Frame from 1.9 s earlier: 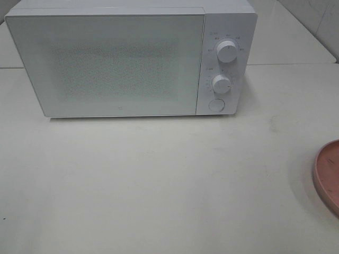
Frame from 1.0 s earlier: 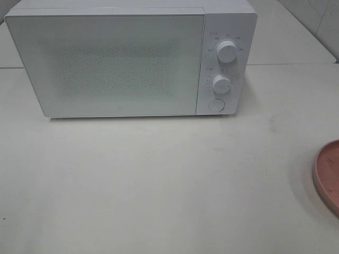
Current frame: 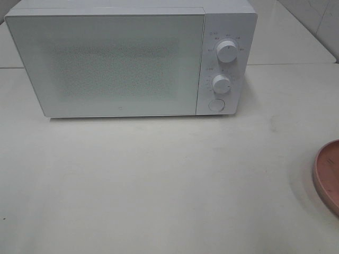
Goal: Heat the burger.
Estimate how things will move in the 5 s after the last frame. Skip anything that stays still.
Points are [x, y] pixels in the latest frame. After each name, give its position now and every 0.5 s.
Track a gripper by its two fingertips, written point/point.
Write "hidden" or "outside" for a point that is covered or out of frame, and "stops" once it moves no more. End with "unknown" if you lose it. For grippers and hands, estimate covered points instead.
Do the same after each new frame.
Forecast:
black robot gripper: outside outside outside outside [283, 103]/[287, 103] [279, 108]/[282, 108] [272, 116]/[274, 117] [264, 123]/[266, 125] [255, 129]/[256, 132] [242, 132]/[242, 135] [229, 127]/[229, 131]

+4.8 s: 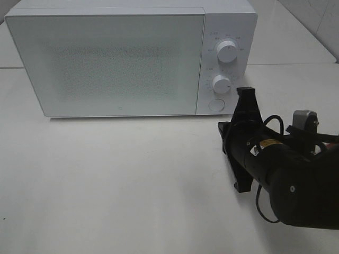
white microwave door: [113, 66] [113, 66] [113, 66] [113, 66] [113, 66] [110, 73] [104, 84] [87, 101] [57, 123] [54, 125] [54, 125]
black robot gripper: [231, 131]/[231, 134] [225, 122]/[225, 125] [220, 112]/[220, 115] [217, 107]/[217, 110] [217, 105]/[217, 107] [216, 104]/[216, 107] [215, 105]/[215, 107] [215, 105]/[215, 107] [215, 105]/[215, 107] [220, 103]/[220, 106] [221, 108]/[221, 111]

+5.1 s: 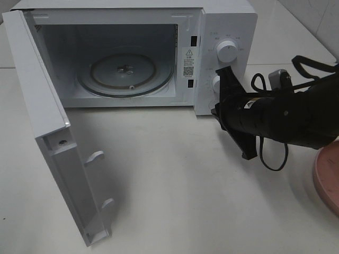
black robot gripper: [221, 110]/[221, 112] [253, 127]/[254, 129] [285, 146]/[291, 143] [317, 164]/[332, 151] [317, 178]/[334, 161] [317, 192]/[336, 171] [316, 200]/[336, 176] [314, 204]/[335, 179] [322, 201]/[337, 182] [330, 197]/[338, 185] [338, 193]/[338, 185]

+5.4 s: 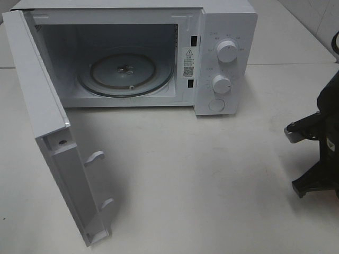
pink plate: hidden hidden hidden [338, 146] [315, 141] [283, 141] [250, 143] [214, 140] [193, 141] [182, 137] [173, 131]
burger with lettuce: hidden hidden hidden hidden [306, 103] [274, 108] [235, 113] [192, 115] [167, 118] [156, 117] [147, 114]
black robot gripper: [338, 188]/[338, 182] [338, 179]/[338, 172] [338, 169]/[338, 163] [327, 162]/[328, 155] [306, 151]/[307, 144] [285, 143]/[286, 134] [265, 135]/[266, 125] [232, 131]/[232, 120] [213, 131]/[211, 119] [205, 123]/[202, 112] [199, 112]/[196, 102]

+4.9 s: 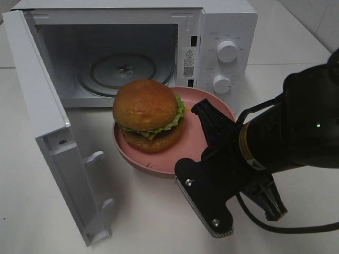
pink plate: [175, 132] [164, 124] [153, 116] [142, 108] [131, 98] [125, 88] [123, 78] [122, 73] stops
burger with lettuce: [149, 115] [141, 109] [133, 104] [124, 95] [115, 84] [109, 74] [108, 64] [107, 59] [104, 60] stops
black robot gripper: [200, 114]/[198, 104] [192, 105]/[190, 95] [184, 95]/[182, 85] [173, 85]/[171, 75] [157, 74]/[156, 65] [149, 64]/[147, 55] [146, 58]/[144, 50] [143, 55]/[142, 48] [140, 53]/[138, 46] [143, 64]/[138, 43] [152, 79]/[144, 44]

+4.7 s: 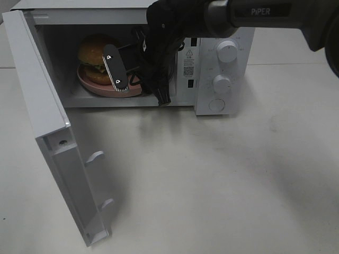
black robot gripper: [147, 71]/[139, 42] [155, 85]/[147, 44] [164, 93]/[168, 42] [182, 103]/[192, 54] [206, 113]/[228, 67] [256, 128]/[291, 89] outside outside outside outside outside

